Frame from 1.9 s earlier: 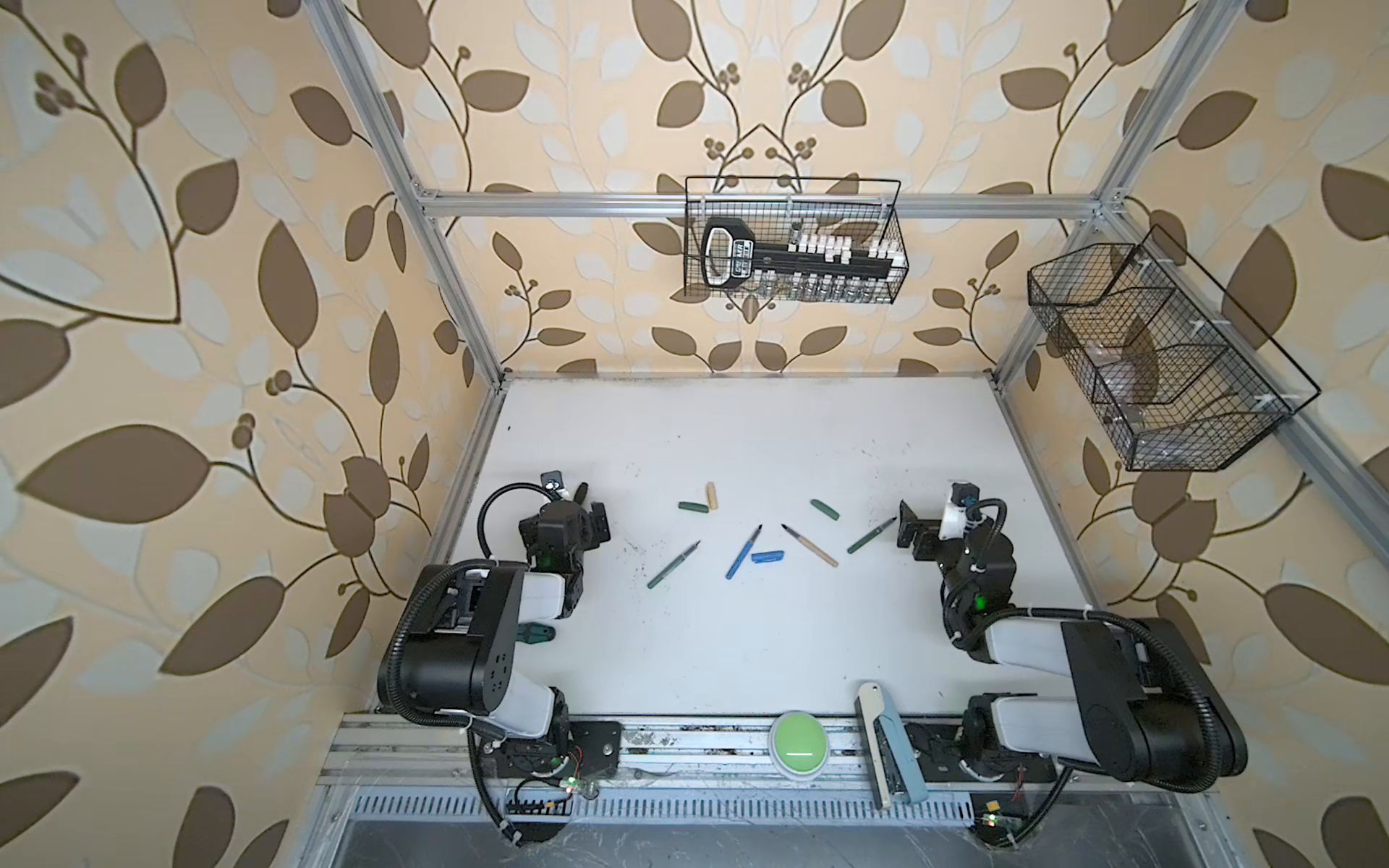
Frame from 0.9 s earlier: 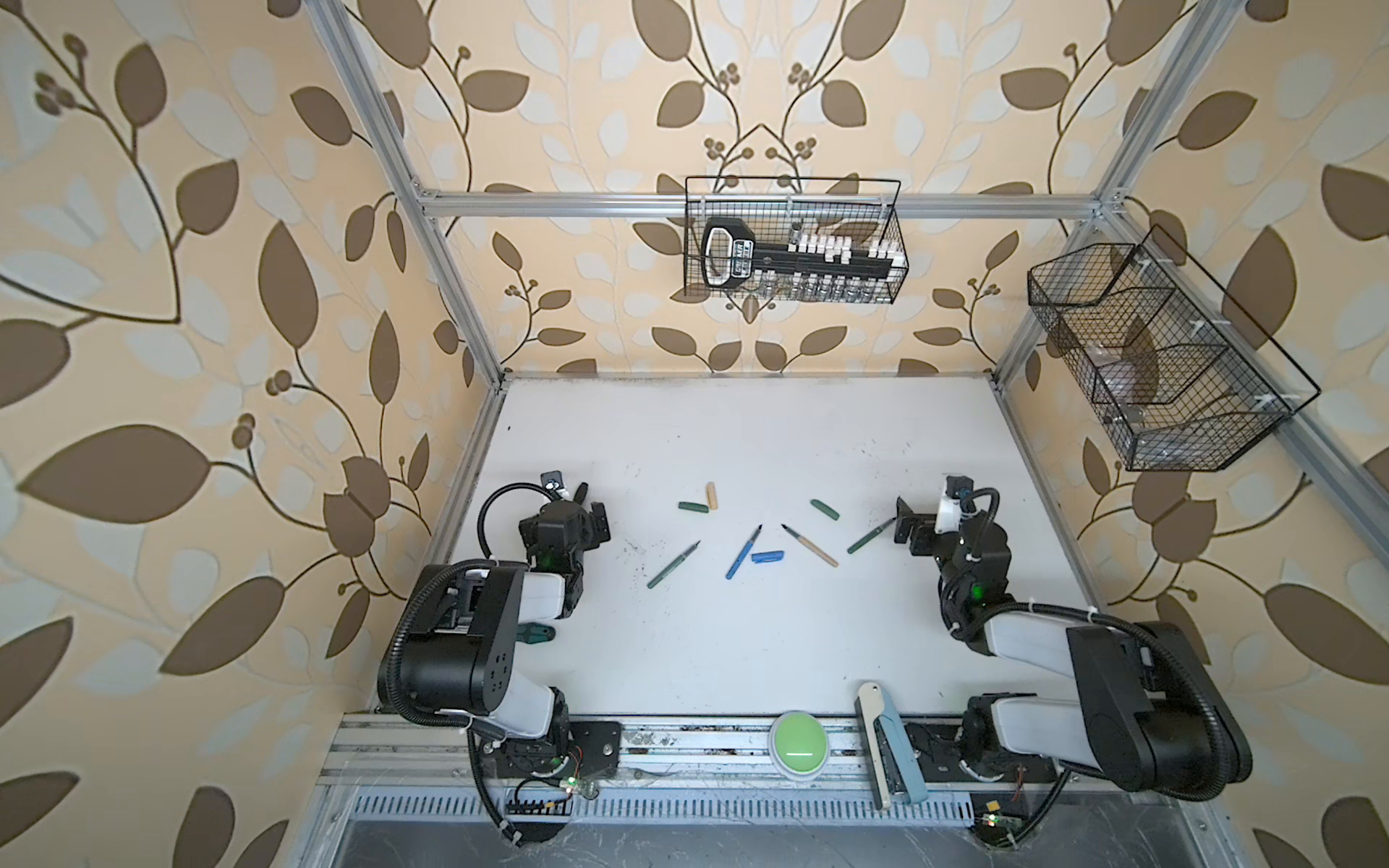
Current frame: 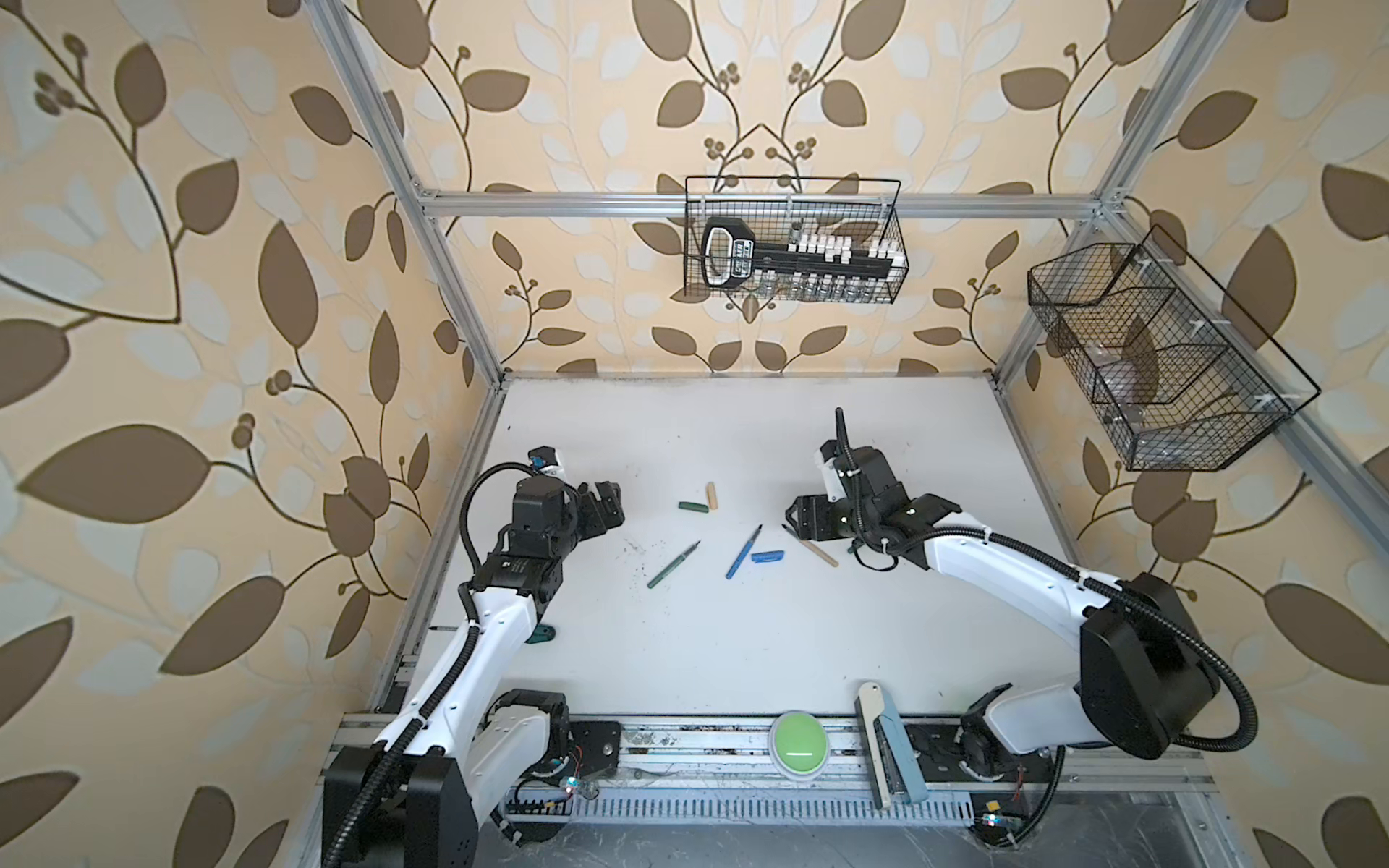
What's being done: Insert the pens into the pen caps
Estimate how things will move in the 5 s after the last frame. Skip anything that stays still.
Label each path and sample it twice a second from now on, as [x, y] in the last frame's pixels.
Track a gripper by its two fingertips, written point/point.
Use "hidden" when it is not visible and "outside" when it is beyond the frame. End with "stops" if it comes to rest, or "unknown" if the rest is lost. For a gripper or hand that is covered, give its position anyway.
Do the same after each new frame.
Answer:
blue pen: [744, 551] [744, 551] [744, 551] [743, 551] [741, 549] [741, 549] [742, 548] [744, 547] [755, 533] [760, 518] [758, 514]
left gripper: [614, 486]/[623, 519] [628, 499]/[632, 533] [641, 511]/[641, 547] [649, 519]/[647, 556] [651, 520]/[647, 557] [655, 522]/[649, 559] [662, 524]/[654, 562] [668, 526]/[658, 565] [702, 539]/[703, 566] [737, 539]/[746, 557] [749, 531]/[757, 548]
right gripper: [790, 508]/[790, 534] [774, 514]/[773, 539] [758, 519]/[757, 544] [744, 524]/[742, 546] [730, 528]/[731, 545] [726, 530]/[729, 545] [728, 532]/[733, 546] [731, 533]/[736, 547] [747, 519]/[751, 530] [756, 505]/[758, 513] [754, 501]/[756, 509]

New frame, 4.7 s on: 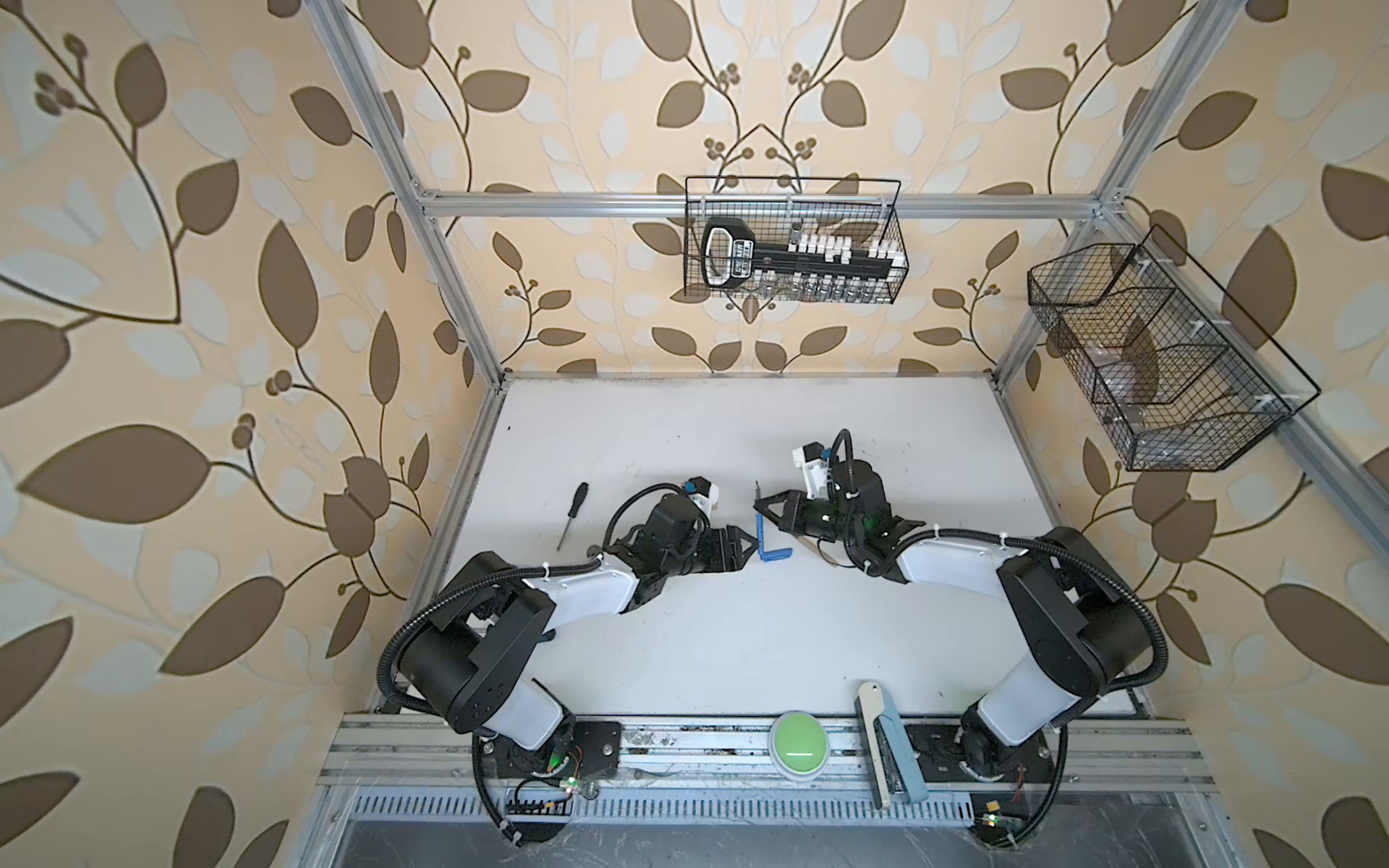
blue pen: [760, 514] [757, 514] [754, 514] [752, 514] [752, 514] [750, 514] [731, 514] [722, 510] [717, 509] stops
left gripper: [747, 534]/[755, 551] [750, 529]/[759, 546] [754, 525]/[762, 540] [756, 522]/[765, 537] [757, 523]/[766, 536] [753, 527]/[762, 536] [734, 527]/[742, 536] [724, 523]/[733, 531] stops
right gripper: [755, 501]/[757, 510] [753, 500]/[755, 509] [750, 499]/[752, 508] [748, 499]/[750, 508] [749, 500]/[751, 509] [759, 504]/[761, 516] [786, 516]/[788, 538] [773, 535]/[771, 555] [758, 535]/[757, 551] stops

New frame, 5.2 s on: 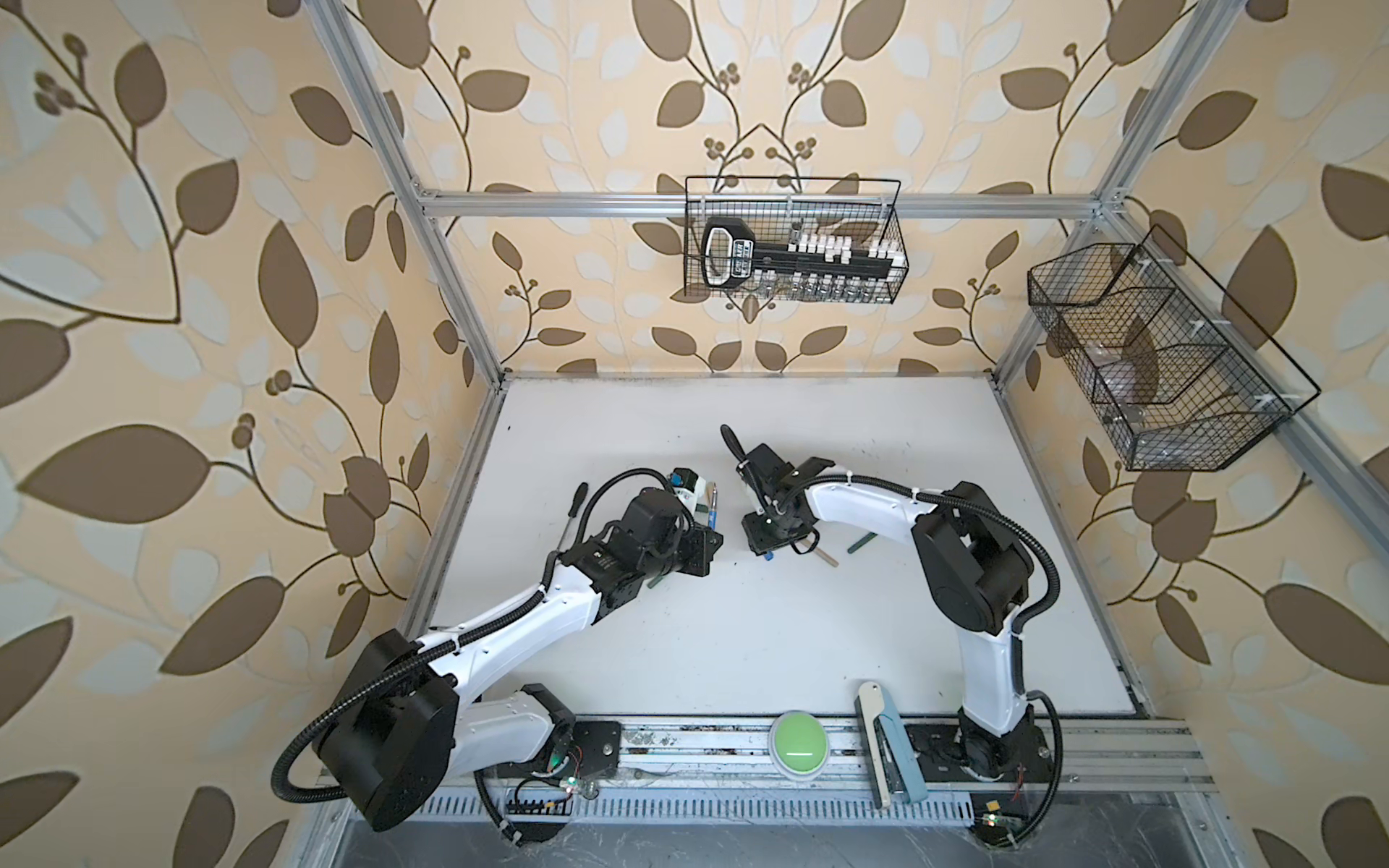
blue pen: [710, 519] [702, 521] [695, 523] [709, 520] [731, 517] [764, 513] [770, 510] [767, 510] stops
blue pen cap: [766, 547] [767, 547] [769, 546] [780, 531] [794, 504] [810, 464] [805, 446] [799, 438] [792, 441] [787, 445] [779, 450]
left gripper: [714, 532]/[723, 540] [706, 533]/[714, 541] [700, 534]/[706, 542] [710, 532]/[718, 540] [731, 529]/[739, 536] [762, 522]/[771, 531] stops
right gripper: [753, 540]/[760, 551] [753, 541]/[760, 552] [754, 541]/[761, 552] [772, 525]/[777, 536] [789, 498]/[794, 508] [806, 457]/[810, 466] [798, 440]/[803, 449] [795, 431]/[797, 440] [785, 434]/[790, 443] [781, 439]/[785, 447] [772, 443]/[777, 452]

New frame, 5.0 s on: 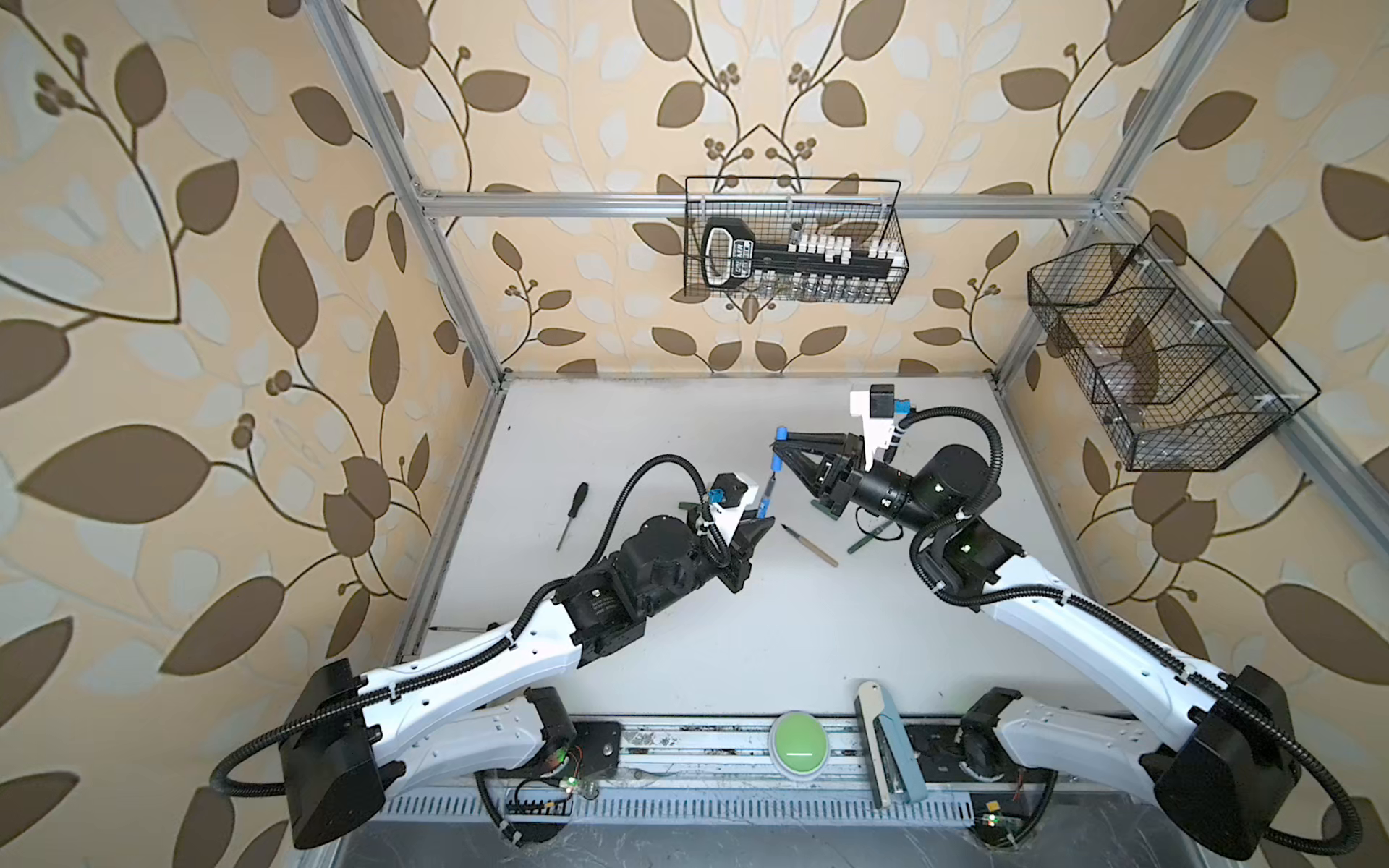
blue pen cap: [779, 449] [775, 456] [775, 462] [775, 468] [775, 473] [777, 476] [780, 478] [782, 478] [785, 471] [783, 473] [783, 457]
right gripper: [773, 443]/[777, 451] [768, 449]/[773, 458] [784, 452]/[781, 466] [799, 455]/[790, 473] [810, 458]/[795, 479] [800, 459]/[788, 477] [789, 459]/[781, 475] [782, 459]/[776, 472] [785, 453]/[780, 465] [784, 454]/[779, 465] [797, 456]/[789, 473]

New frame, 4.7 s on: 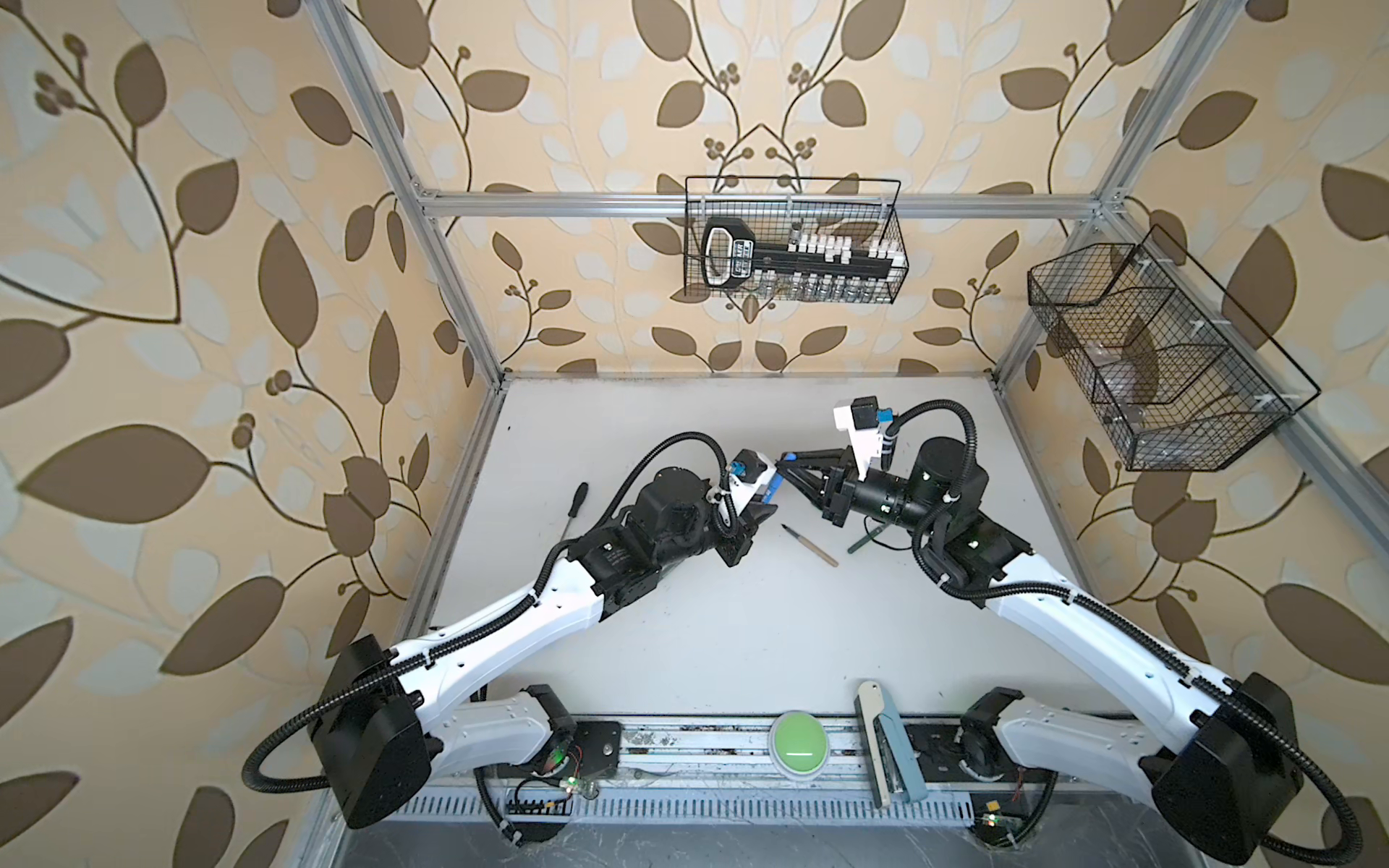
blue pen: [770, 497] [780, 468] [783, 468] [784, 472] [782, 472] [779, 481] [782, 495] [832, 483] [899, 484] [925, 501] [914, 489]
blue pen cap: [781, 475] [785, 444] [787, 444] [788, 448] [787, 448] [786, 457] [792, 470] [839, 460] [899, 464] [922, 483] [912, 472]
left gripper: [764, 501]/[775, 510] [780, 485]/[791, 492] [784, 488]/[796, 494] [784, 492]/[795, 498] [782, 491]/[794, 498] [776, 496]/[789, 503] [771, 480]/[791, 496] [744, 465]/[752, 501] [712, 471]/[704, 519] [705, 485]/[698, 529] [706, 490]/[699, 533]
right gripper: [784, 456]/[777, 467] [805, 456]/[797, 477] [799, 437]/[792, 461] [796, 429]/[788, 450] [786, 435]/[779, 449] [782, 447]/[775, 458] [789, 457]/[782, 468] [834, 445]/[830, 456] [891, 445]/[890, 457] [907, 461]/[910, 473] [897, 450]/[903, 463]

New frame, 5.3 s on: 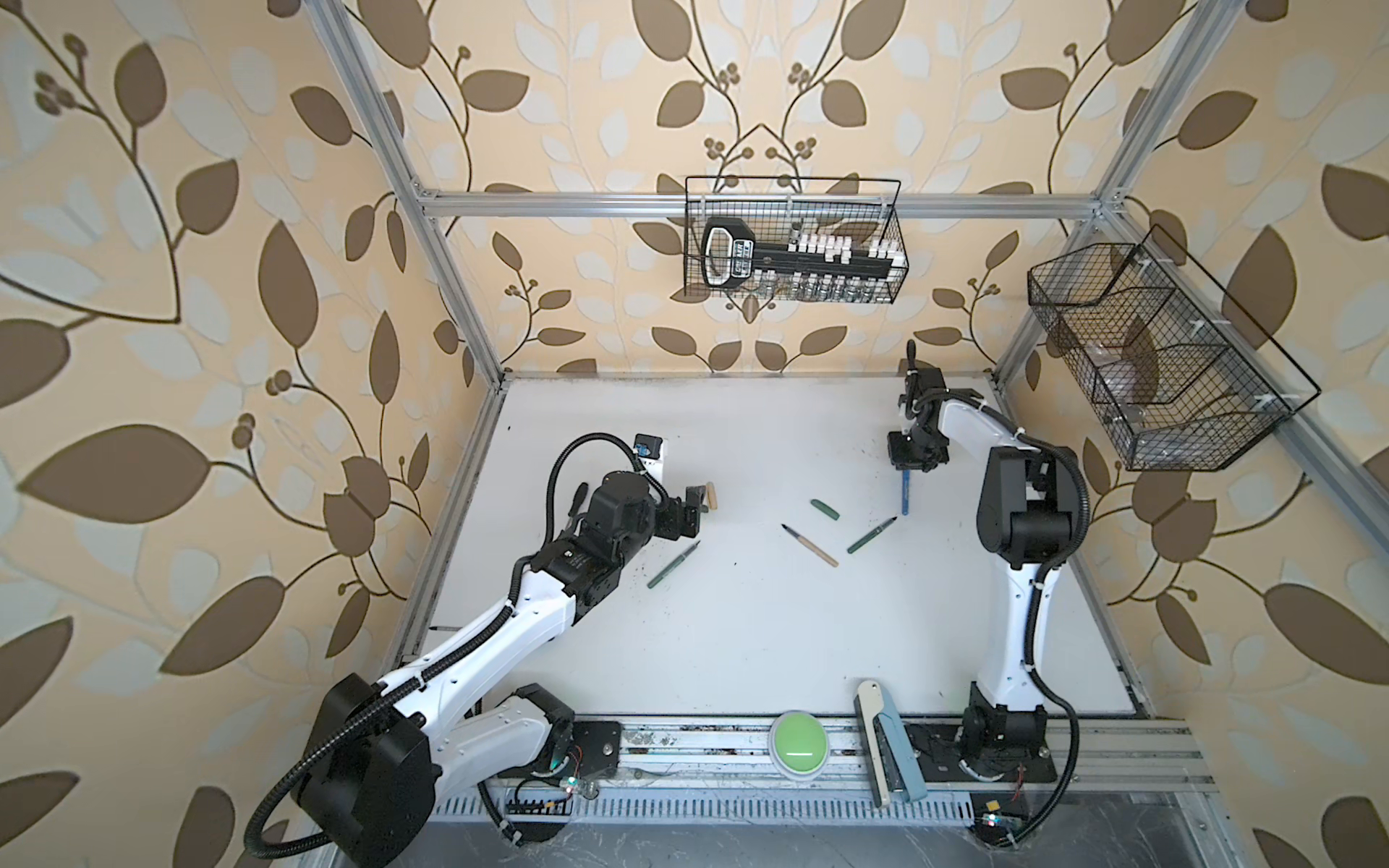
beige pen: [810, 545] [810, 545] [810, 545] [810, 545] [810, 545] [810, 545] [810, 545] [810, 545] [812, 540] [792, 527] [778, 521]
left gripper: [703, 488]/[697, 532] [681, 483]/[680, 528] [672, 482]/[674, 528] [665, 482]/[668, 529] [663, 485]/[665, 532] [662, 490]/[664, 538] [662, 494]/[664, 541] [662, 497]/[664, 542] [701, 508]/[690, 553] [768, 542]/[755, 575] [787, 528]/[774, 561]
right gripper: [892, 451]/[901, 467] [879, 413]/[883, 434] [823, 441]/[836, 464] [794, 497]/[807, 519] [781, 515]/[795, 537] [780, 520]/[795, 540] [781, 522]/[795, 539] [781, 523]/[792, 536] [788, 514]/[796, 527] [781, 497]/[786, 508] [769, 493]/[771, 502]

